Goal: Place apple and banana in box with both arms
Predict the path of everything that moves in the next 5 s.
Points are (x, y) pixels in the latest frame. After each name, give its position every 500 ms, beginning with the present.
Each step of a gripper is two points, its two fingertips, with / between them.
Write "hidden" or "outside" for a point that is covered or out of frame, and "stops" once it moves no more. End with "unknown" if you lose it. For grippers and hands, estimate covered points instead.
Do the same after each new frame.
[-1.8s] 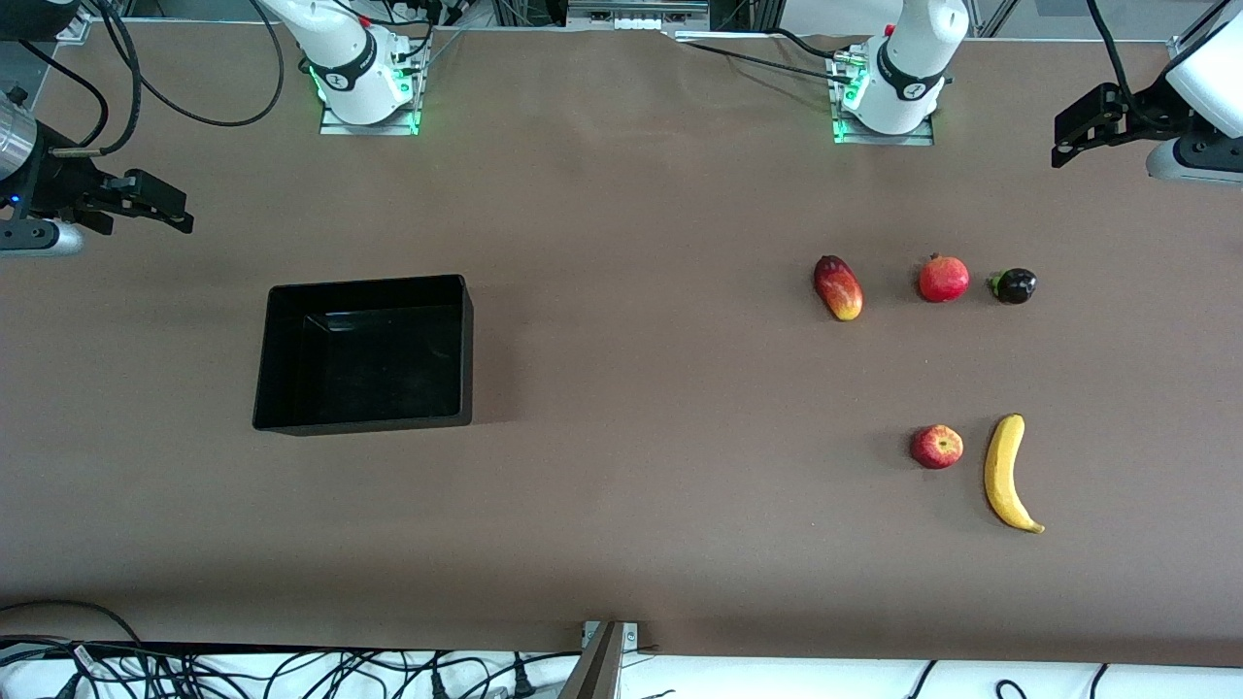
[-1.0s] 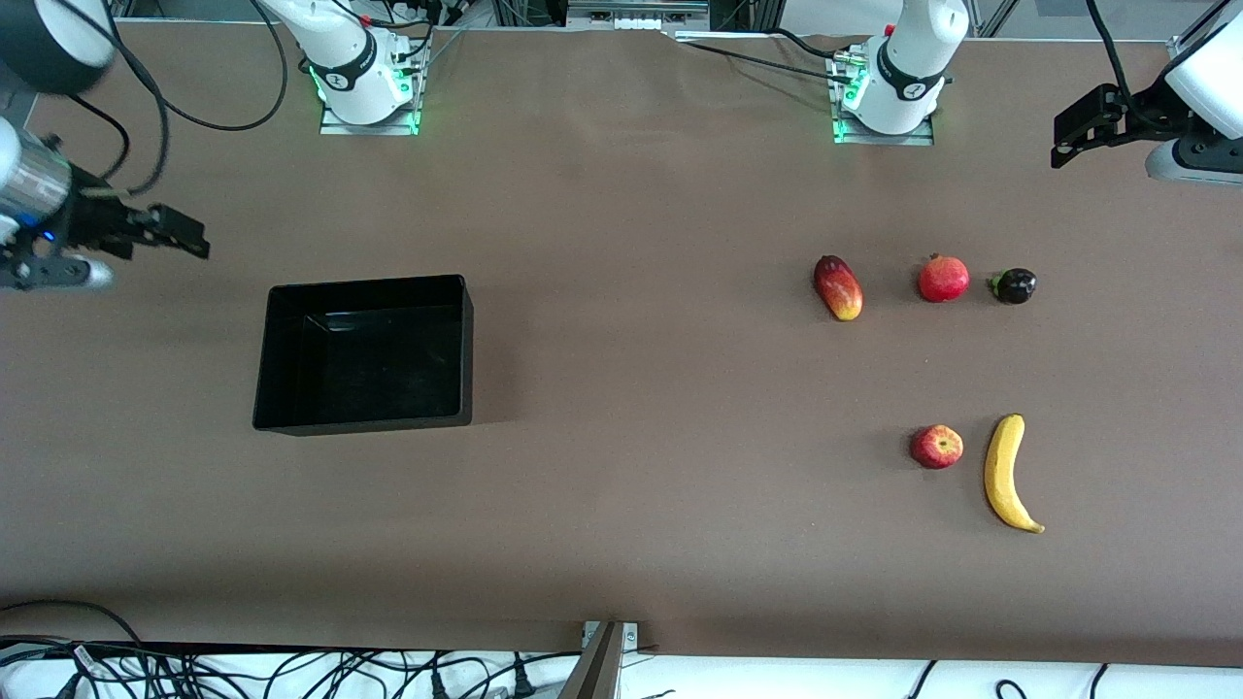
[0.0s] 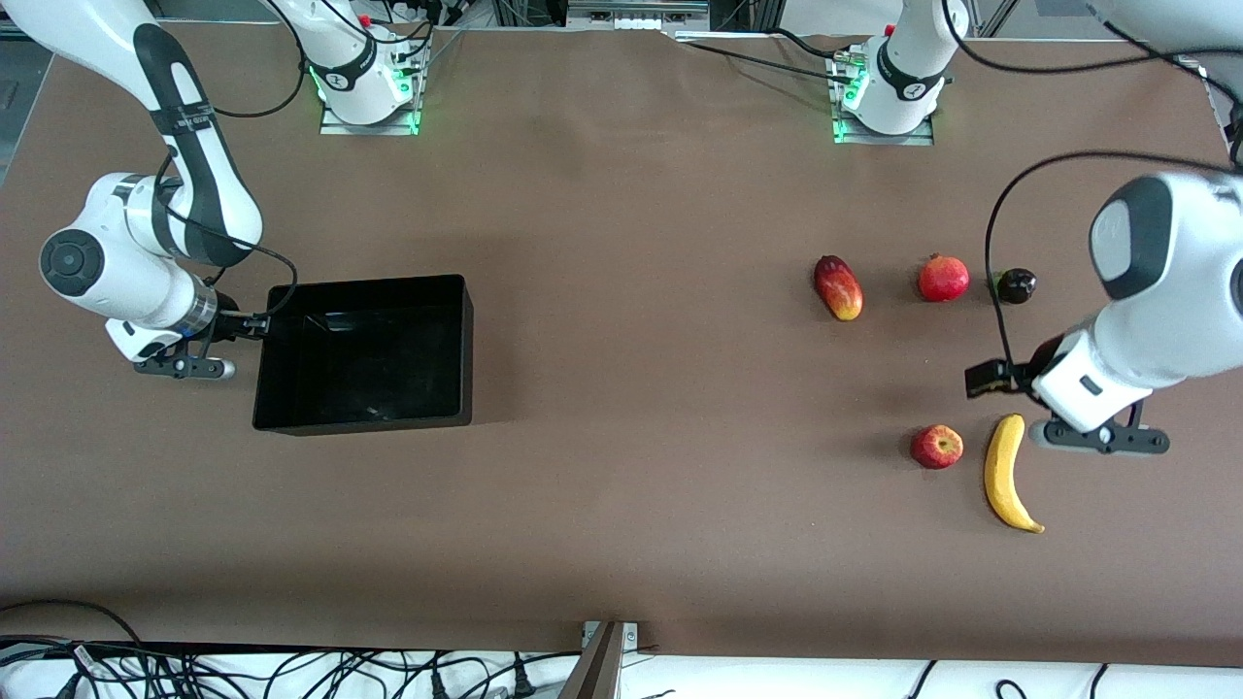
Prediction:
black box: (365, 353) (363, 365) (397, 367) (516, 349) (645, 336) (702, 346) (726, 351) stops
red-yellow apple: (938, 447) (938, 447) (938, 447) (938, 447) (938, 447) (927, 406) (855, 354) hidden hidden hidden hidden
robot's left gripper: (970, 392)/(1037, 398) (929, 455)/(987, 460) (919, 463)/(975, 470) (904, 454)/(956, 462) (908, 454)/(949, 459) (919, 431)/(959, 435) (818, 357)/(861, 353) (724, 351)/(763, 344) (682, 352)/(716, 341) (671, 348)/(704, 335) (669, 333)/(701, 320)
robot's right gripper: (232, 335)/(282, 339) (260, 331)/(279, 332) (294, 338)/(297, 337) (405, 329)/(408, 328) (540, 308)/(543, 308) (615, 321)/(618, 321) (621, 323)/(630, 323) (581, 332)/(630, 331) (359, 339)/(424, 344) (208, 268)/(274, 273) (147, 222)/(218, 224)

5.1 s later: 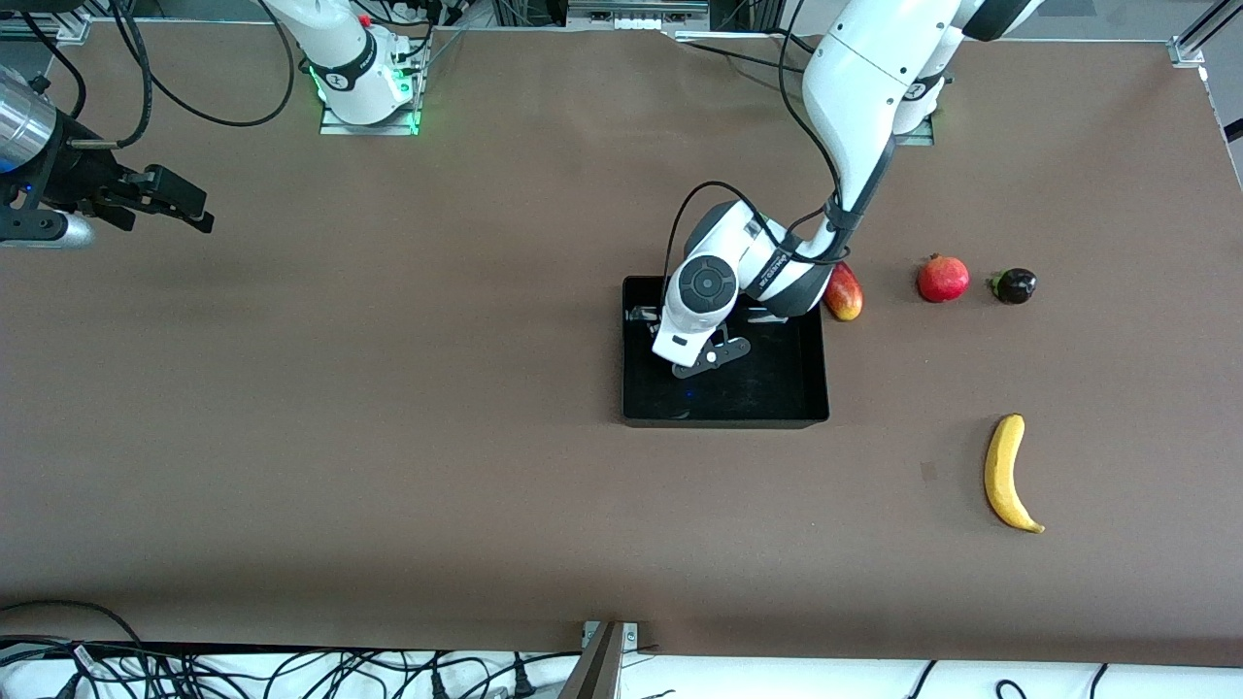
yellow banana: (1008, 474) (1008, 474) (1008, 474) (1008, 474) (1008, 474) (1008, 474) (1008, 473) (985, 424) (923, 381) (847, 370) (771, 358)
robot's left gripper: (667, 331)/(699, 318) (667, 329)/(699, 317) (693, 343)/(740, 321) (901, 398)/(963, 393) (995, 448)/(1054, 461) (981, 457)/(1036, 472) (976, 466)/(1009, 475) (981, 429)/(1001, 434) (823, 341)/(845, 341) (756, 360)/(776, 359) (732, 361)/(751, 360)

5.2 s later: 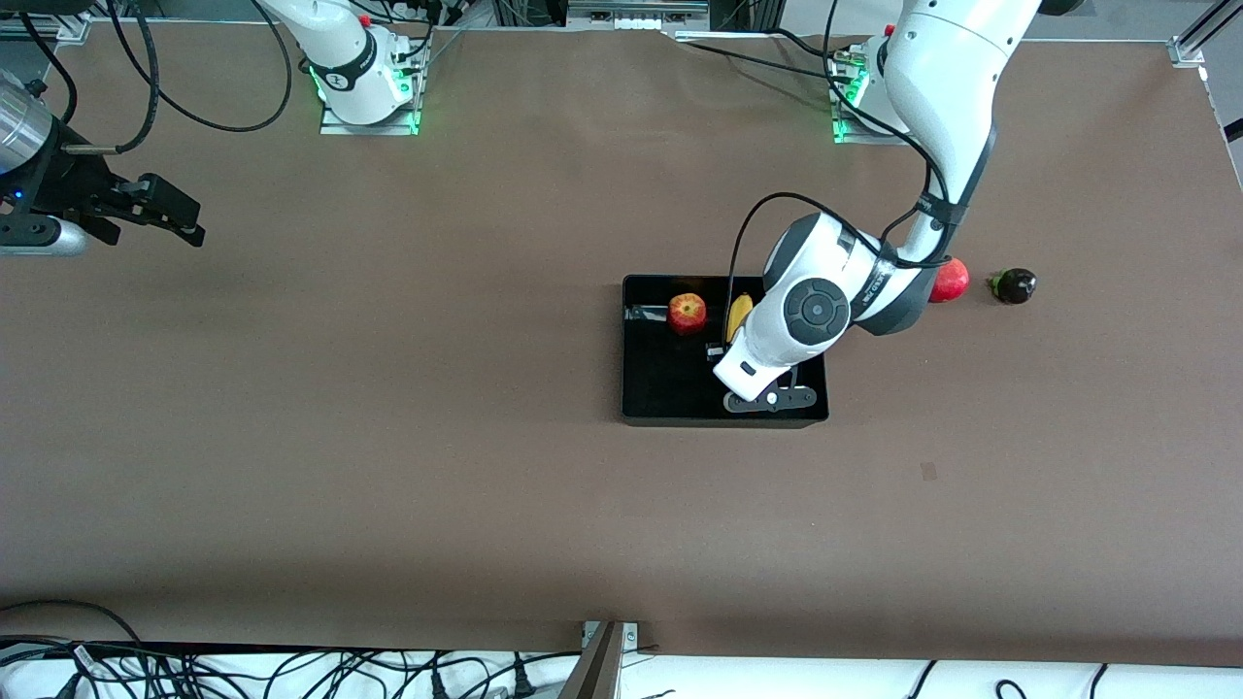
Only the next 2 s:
robot's left gripper: (725, 360)/(744, 358) (723, 361)/(741, 359) (718, 359)/(742, 357) (758, 338)/(816, 332) (980, 277)/(1057, 280)

